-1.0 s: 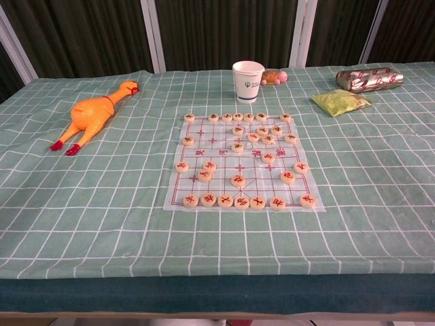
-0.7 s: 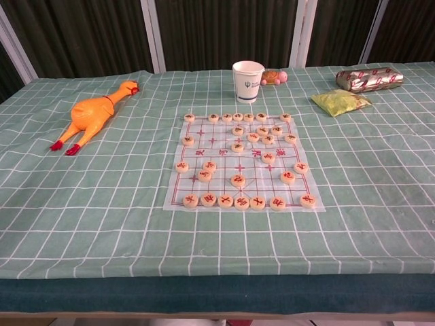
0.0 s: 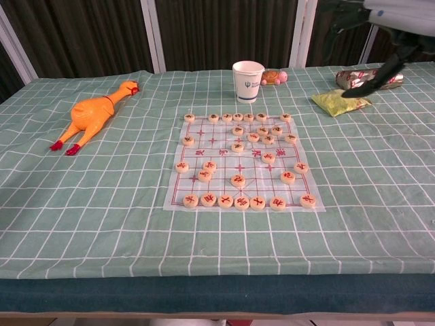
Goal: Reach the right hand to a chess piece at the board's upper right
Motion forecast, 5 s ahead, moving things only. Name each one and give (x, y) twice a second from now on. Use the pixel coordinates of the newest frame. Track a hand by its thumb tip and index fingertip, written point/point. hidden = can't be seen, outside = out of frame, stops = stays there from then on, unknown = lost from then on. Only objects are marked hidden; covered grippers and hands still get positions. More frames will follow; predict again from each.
round wooden chess piece: (253, 137) (253, 137) (253, 137) (253, 137) (253, 137) (253, 137) (262, 128) (276, 113) (270, 117) (266, 121) (266, 121)
right robot hand: (343, 95)/(326, 58) (268, 105)/(263, 93) (254, 130)/(249, 118) (254, 140)/(249, 128) (255, 141)/(251, 130) (254, 143)/(251, 132) (262, 134)/(260, 123) (275, 118)/(275, 108) (268, 122)/(268, 112) (264, 126)/(264, 116) (264, 125)/(266, 115)

